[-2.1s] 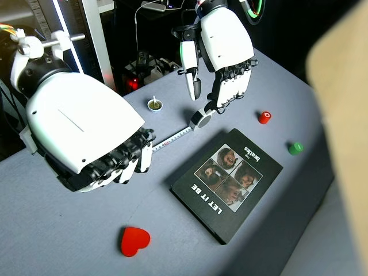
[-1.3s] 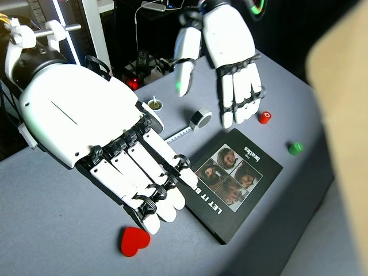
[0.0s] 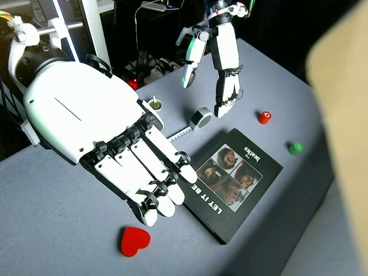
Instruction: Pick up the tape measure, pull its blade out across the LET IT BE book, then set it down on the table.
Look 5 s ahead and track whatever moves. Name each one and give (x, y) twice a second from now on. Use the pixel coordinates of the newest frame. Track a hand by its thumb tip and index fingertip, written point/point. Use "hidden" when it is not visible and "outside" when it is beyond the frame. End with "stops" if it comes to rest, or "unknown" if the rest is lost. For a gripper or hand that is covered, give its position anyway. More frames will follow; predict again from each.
grey tape measure: (201, 118) (201, 118) (201, 118) (201, 118) (201, 118) (201, 118) (201, 118) (201, 118) (198, 116) (197, 116) (214, 117)
left robot hand: (161, 128)/(194, 181) (162, 126)/(195, 179) (162, 126)/(196, 179) (163, 126)/(197, 179) (163, 126)/(196, 179) (163, 126)/(196, 179) (163, 125)/(197, 179) (163, 125)/(197, 179) (164, 125)/(197, 178) (164, 124)/(198, 177) (177, 118)/(209, 159)
right robot hand: (185, 87)/(219, 116) (175, 89)/(206, 121) (179, 96)/(213, 126) (182, 103)/(216, 131) (188, 105)/(221, 131) (190, 106)/(221, 131) (191, 109)/(221, 132) (191, 109)/(219, 132) (197, 109)/(205, 123) (197, 109)/(202, 122) (213, 108)/(218, 125)

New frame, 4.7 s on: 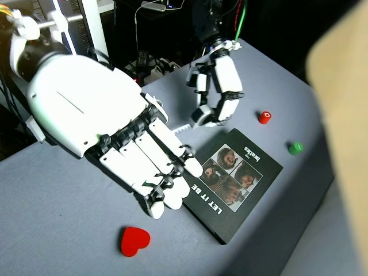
grey tape measure: (201, 116) (222, 118) (260, 124) (277, 122) (286, 119) (290, 117) stops
left robot hand: (166, 122)/(201, 175) (183, 116)/(215, 149) (194, 132)/(222, 155) (213, 150)/(245, 172) (231, 162)/(262, 184) (242, 169)/(269, 191) (243, 172)/(267, 192) (243, 175)/(264, 194) (242, 177)/(261, 194) stops
right robot hand: (200, 108)/(206, 123) (221, 109)/(227, 126) (257, 113)/(267, 133) (272, 112)/(285, 131) (279, 111)/(295, 127) (282, 110)/(299, 125) stops

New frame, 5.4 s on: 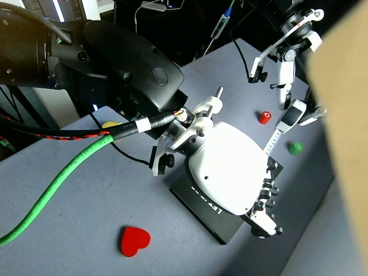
left robot hand: (242, 178)/(259, 193) (242, 178)/(259, 193) (240, 178)/(253, 189) (237, 177)/(244, 184) (235, 179)/(241, 185) (222, 197)/(228, 203) (202, 225)/(214, 235) (187, 227)/(207, 248) (197, 210)/(225, 234) (224, 190)/(254, 213) (236, 194)/(261, 215)

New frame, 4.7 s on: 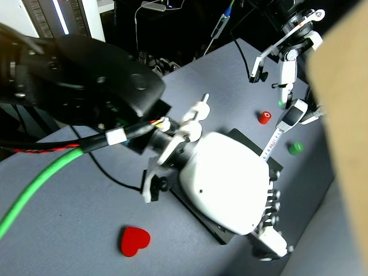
left robot hand: (235, 183)/(265, 207) (236, 202)/(258, 220) (235, 203)/(255, 219) (235, 204)/(251, 219) (228, 209)/(234, 215) (220, 216)/(227, 222) (200, 244)/(207, 251) (187, 261)/(194, 267) (181, 254)/(195, 264) (179, 231)/(212, 256) (193, 175)/(243, 227)

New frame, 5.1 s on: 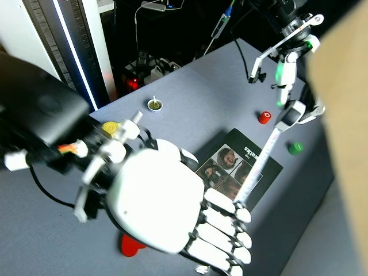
grey tape measure: (290, 116) (287, 116) (285, 116) (283, 116) (281, 116) (280, 117) (279, 118) (281, 118) (275, 108) (251, 99) (236, 105)
left robot hand: (196, 163)/(250, 220) (182, 122)/(246, 169) (183, 124)/(243, 157) (184, 125)/(240, 146) (185, 126)/(237, 134) (184, 125)/(237, 132) stops
right robot hand: (281, 108)/(298, 122) (281, 108)/(296, 122) (279, 108)/(293, 122) (277, 109)/(291, 122) (275, 109)/(288, 122) (275, 110)/(287, 123) (274, 111)/(286, 124) (275, 112)/(289, 125) (270, 99)/(283, 114) (246, 91)/(258, 106) (232, 98)/(242, 112)

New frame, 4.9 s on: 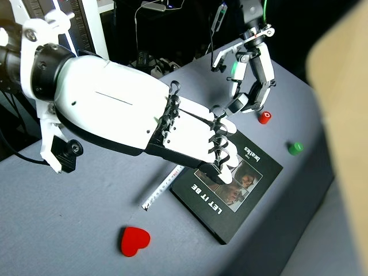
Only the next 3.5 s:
grey tape measure: (237, 105) (232, 109) (234, 112) (233, 122) stops
left robot hand: (183, 124)/(235, 131) (182, 128)/(233, 137) (182, 126)/(233, 136) (182, 126)/(233, 136) (182, 126)/(233, 136) (165, 130)/(190, 137) (155, 132)/(164, 138) (155, 132)/(164, 138)
right robot hand: (233, 97)/(243, 111) (228, 103)/(239, 116) (228, 106)/(239, 118) (237, 113)/(251, 126) (268, 113)/(287, 130) (254, 108)/(278, 116) (233, 106)/(256, 108) (214, 109)/(232, 110)

